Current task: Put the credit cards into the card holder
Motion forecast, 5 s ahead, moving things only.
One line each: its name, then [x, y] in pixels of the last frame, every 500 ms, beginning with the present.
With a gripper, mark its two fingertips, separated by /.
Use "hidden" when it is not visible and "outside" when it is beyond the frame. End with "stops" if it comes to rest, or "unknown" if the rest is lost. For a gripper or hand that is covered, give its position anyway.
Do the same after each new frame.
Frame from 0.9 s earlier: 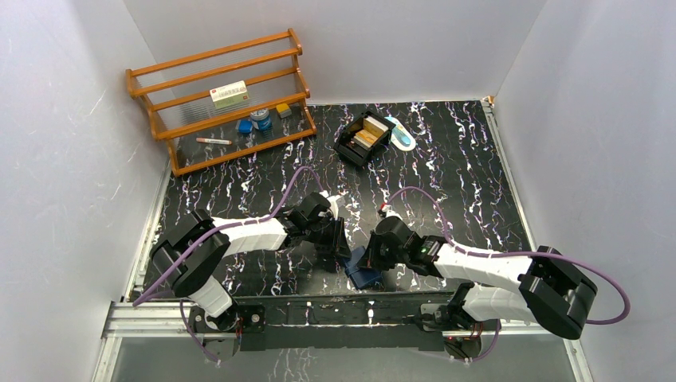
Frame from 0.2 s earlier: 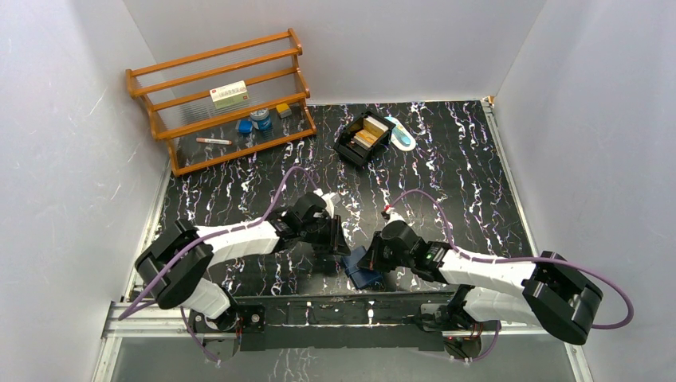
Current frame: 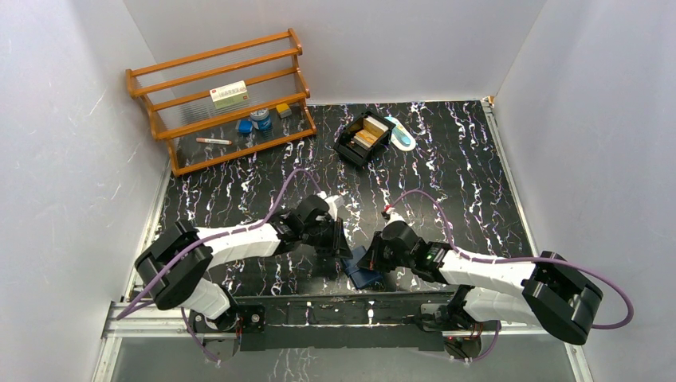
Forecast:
dark blue card holder: [362, 268] [362, 268] [362, 268] [362, 268] [362, 268] [363, 268] [357, 265] [342, 258] [319, 244] stops
robot's left gripper: [350, 256]/[352, 256] [353, 267]/[354, 267] [354, 267]/[355, 267] [355, 267]/[355, 267] [355, 267]/[356, 267] [355, 268]/[356, 268] [351, 259]/[354, 260] [328, 231]/[333, 231] [293, 203]/[304, 203] [266, 205]/[289, 204] [265, 194]/[298, 194]
robot's right gripper: [359, 264]/[359, 264] [360, 264]/[360, 264] [361, 264]/[361, 264] [361, 265]/[361, 265] [362, 266]/[362, 266] [362, 268]/[362, 268] [369, 268]/[380, 268] [368, 272]/[386, 280] [329, 237]/[345, 244] [318, 211]/[335, 216] [367, 186]/[396, 187]

